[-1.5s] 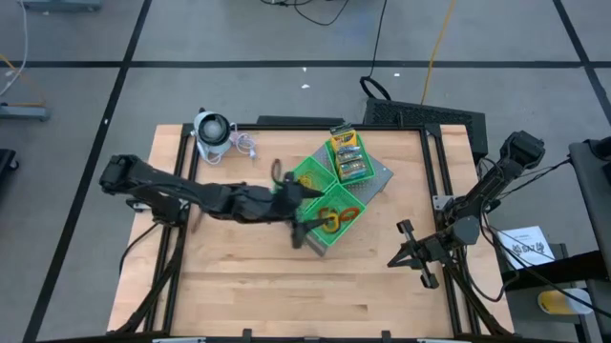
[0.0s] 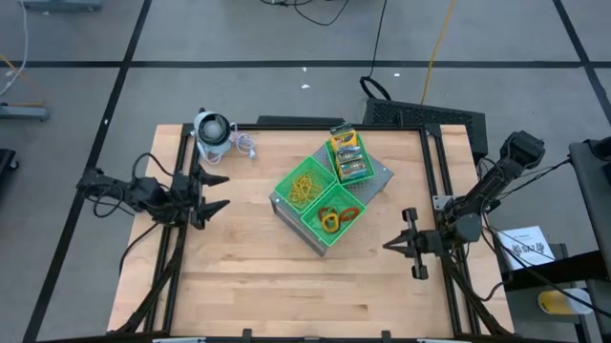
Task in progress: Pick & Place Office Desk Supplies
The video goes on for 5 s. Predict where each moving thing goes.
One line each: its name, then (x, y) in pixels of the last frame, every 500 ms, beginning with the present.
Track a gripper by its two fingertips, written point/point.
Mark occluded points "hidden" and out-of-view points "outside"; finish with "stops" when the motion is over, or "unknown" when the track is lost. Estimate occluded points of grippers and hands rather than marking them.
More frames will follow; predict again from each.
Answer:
robot's left gripper: (230, 179)/(230, 201) (233, 186)/(232, 207) (237, 193)/(236, 214) stops
robot's right gripper: (385, 246)/(385, 246) (397, 245)/(397, 245) (402, 244)/(402, 244) (406, 242)/(406, 242) (409, 251)/(409, 251) (415, 255)/(415, 255) (395, 239)/(395, 239) stops

